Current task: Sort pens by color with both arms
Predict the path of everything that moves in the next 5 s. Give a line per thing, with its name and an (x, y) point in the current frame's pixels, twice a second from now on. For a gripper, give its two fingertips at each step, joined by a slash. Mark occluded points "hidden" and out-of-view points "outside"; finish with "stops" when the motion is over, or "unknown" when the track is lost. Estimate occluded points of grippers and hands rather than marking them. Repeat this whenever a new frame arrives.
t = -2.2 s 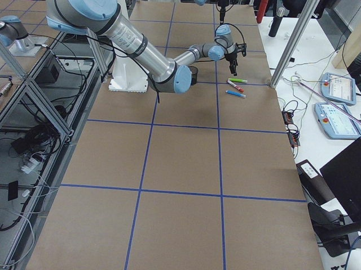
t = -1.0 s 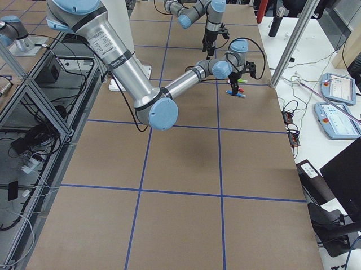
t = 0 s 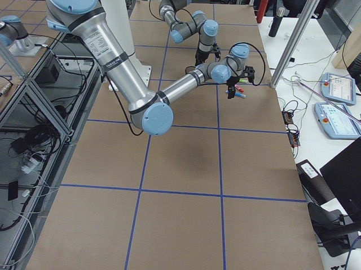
robot's left gripper: (196, 67)/(198, 76) (194, 70)/(196, 76) (193, 70)/(194, 75) (191, 71)/(192, 76) (190, 72)/(191, 75) (190, 72)/(190, 73) (189, 68)/(190, 73) (188, 68)/(189, 74) (187, 69)/(188, 74) stops

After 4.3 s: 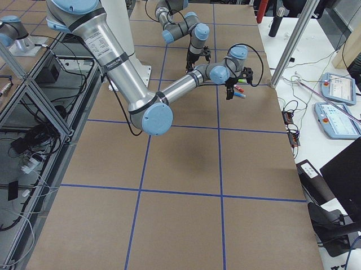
yellow marker pen: hidden hidden hidden hidden (195, 61) (204, 59) (214, 57) (225, 55) hidden hidden hidden
robot's left gripper: (187, 69)/(188, 75) (186, 70)/(187, 75) (186, 72)/(186, 74) (186, 71)/(186, 73) (187, 62)/(187, 64) (193, 45)/(193, 47) (207, 44)/(207, 45) (225, 55)/(224, 56) (236, 65)/(236, 66) (239, 67)/(238, 70) (238, 64)/(237, 71)

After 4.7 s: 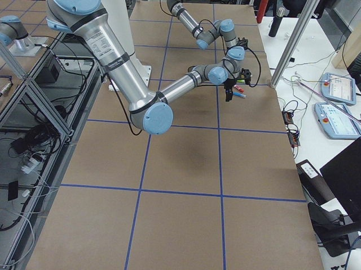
robot's left gripper: (238, 67)/(238, 71) (237, 59)/(236, 66) (233, 35)/(231, 42) (232, 6)/(228, 13) outside outside outside stops
robot's right gripper: (226, 89)/(227, 101) (227, 91)/(228, 103) (229, 110)/(233, 123) (226, 143)/(233, 159) (217, 169)/(223, 189) (206, 180)/(210, 202) (210, 179)/(212, 200) (212, 175)/(213, 196) (213, 172)/(215, 193) (214, 169)/(216, 189) (215, 167)/(218, 187)

